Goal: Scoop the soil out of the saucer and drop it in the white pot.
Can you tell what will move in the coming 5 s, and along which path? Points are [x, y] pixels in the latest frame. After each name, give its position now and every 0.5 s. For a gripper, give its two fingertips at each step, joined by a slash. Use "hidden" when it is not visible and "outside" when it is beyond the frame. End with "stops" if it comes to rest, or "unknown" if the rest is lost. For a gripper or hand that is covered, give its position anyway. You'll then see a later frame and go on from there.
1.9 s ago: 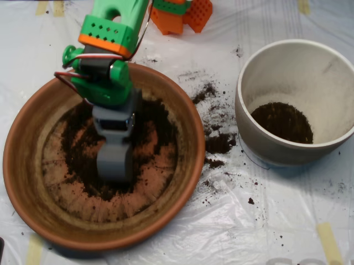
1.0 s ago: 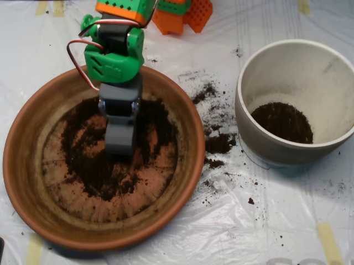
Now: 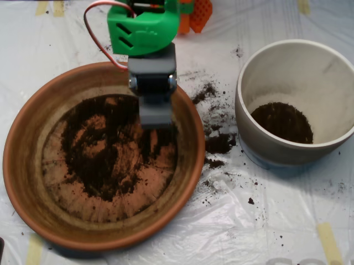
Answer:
gripper: [158, 120]/[158, 120] [241, 90]/[241, 90] [292, 83]/[329, 98] [279, 79]/[329, 103] [178, 86]/[171, 118] [132, 107]/[103, 154] [121, 117]/[86, 172] [118, 123]/[87, 187] [109, 136]/[83, 197] [108, 140]/[87, 188] [115, 129]/[106, 146]

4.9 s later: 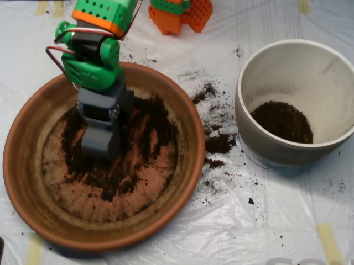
gripper: [114, 130]/[104, 151] [124, 122]/[124, 122] [162, 111]/[162, 111] [243, 81]/[243, 81] [288, 74]/[336, 96] [283, 73]/[337, 100] [194, 82]/[196, 122] [121, 107]/[85, 144] [106, 120]/[64, 166] [104, 128]/[72, 177] [104, 125]/[85, 152]

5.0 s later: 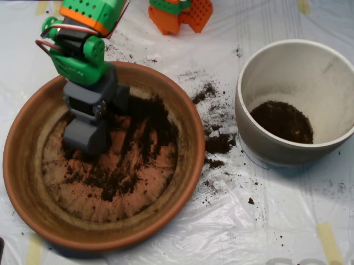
gripper: [106, 124]/[88, 149] [118, 118]/[118, 118] [147, 110]/[147, 110] [220, 84]/[220, 84] [293, 74]/[301, 77] [297, 70]/outside [260, 64]/[301, 87] [159, 92]/[154, 133] [142, 105]/[131, 166] [125, 124]/[106, 192] [124, 136]/[108, 202]

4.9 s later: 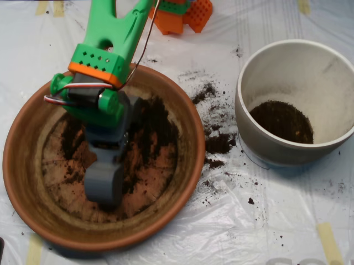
gripper: [124, 135]/[108, 200] [124, 139]/[110, 198] [138, 124]/[133, 155] [137, 116]/[137, 117] [157, 118]/[157, 118] [222, 88]/[222, 88] [293, 73]/[343, 94] [258, 69]/[298, 98] [119, 100]/[89, 140] [92, 106]/[48, 138] [94, 111]/[55, 145]

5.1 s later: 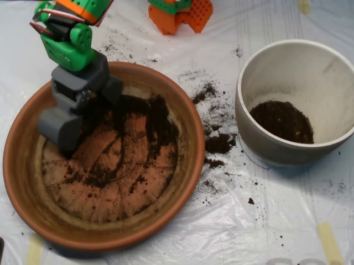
gripper: [94, 111]/[58, 144] [85, 109]/[63, 128] [94, 108]/[93, 109] [119, 111]/[119, 111] [167, 109]/[167, 109] [222, 89]/[222, 89] [297, 68]/[303, 69] [289, 67]/[347, 85] [170, 70]/[165, 97] [123, 101]/[118, 142] [131, 113]/[148, 158]

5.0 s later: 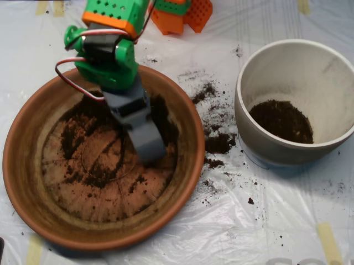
gripper: [131, 113]/[148, 158] [150, 119]/[180, 158] [133, 112]/[159, 144] [142, 110]/[163, 131] [139, 108]/[152, 119] [128, 102]/[128, 103] [154, 103]/[154, 103] [221, 73]/[221, 73] [290, 76]/[305, 81] [283, 74]/[353, 102] [164, 83]/[162, 123]

